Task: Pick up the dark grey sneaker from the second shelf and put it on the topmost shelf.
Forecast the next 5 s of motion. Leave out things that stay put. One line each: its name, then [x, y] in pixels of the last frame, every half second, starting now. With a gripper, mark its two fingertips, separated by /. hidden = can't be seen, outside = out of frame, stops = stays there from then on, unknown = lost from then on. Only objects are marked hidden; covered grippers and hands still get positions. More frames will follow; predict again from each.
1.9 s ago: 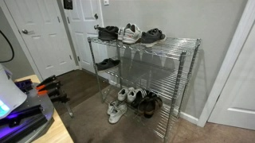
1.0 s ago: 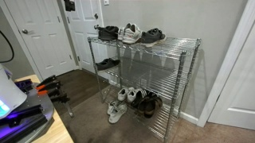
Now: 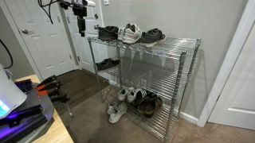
gripper: [83, 37]/[81, 34] [82, 43]/[80, 39] [83, 43]/[80, 39] [82, 49]/[79, 46] [84, 54]/[78, 51] [92, 54]/[85, 51] [91, 54]/[85, 52] [92, 52]/[86, 51] [94, 56]/[89, 54] [100, 58]/[95, 56] [104, 61]/[100, 58]

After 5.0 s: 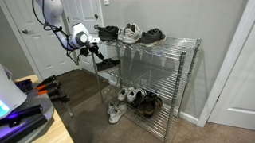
dark grey sneaker with white sole: [108, 64] [108, 64] [108, 64] [108, 64] [108, 64] [108, 64] [107, 65] [107, 65] [106, 65] [103, 66] [100, 65]
gripper: [104, 61]/[100, 58] [106, 64]/[103, 61] [106, 67]/[103, 64] [106, 67]/[104, 65] [106, 67]/[103, 65] [105, 69]/[102, 67] [106, 71]/[104, 69] [105, 71]/[105, 70] [104, 71]/[104, 71] [100, 72]/[100, 72] [95, 70]/[95, 70]

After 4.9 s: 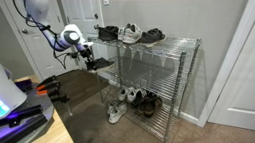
dark grey sneaker with white sole: [100, 65] [100, 64] [99, 63] [102, 58] [105, 52] [110, 46] [120, 41] [124, 39] [128, 36] [138, 26] [147, 20]
gripper: [96, 70]/[95, 70] [93, 68]/[93, 68] [91, 66]/[91, 66] [90, 62]/[90, 62] [89, 57]/[90, 57] [93, 50]/[94, 50] [105, 46]/[106, 46] [107, 47]/[108, 46] [110, 45]/[111, 45] [121, 32]/[121, 32] [133, 26]/[133, 26]

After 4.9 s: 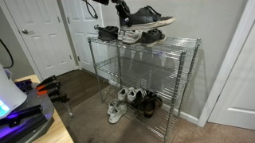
dark grey sneaker with white sole: [145, 20] [155, 22] [163, 24] [163, 25] [163, 31] [163, 33] [164, 34] [165, 34] [166, 35] [165, 38] [165, 42]
gripper: [131, 26]/[131, 26] [143, 28]/[143, 28] [149, 29]/[149, 29] [148, 31]/[149, 31] [154, 35]/[154, 35] [158, 37]/[158, 37] [159, 39]/[158, 39] [162, 39]/[162, 39] [162, 39]/[161, 39] [163, 40]/[160, 40] [165, 35]/[160, 35]

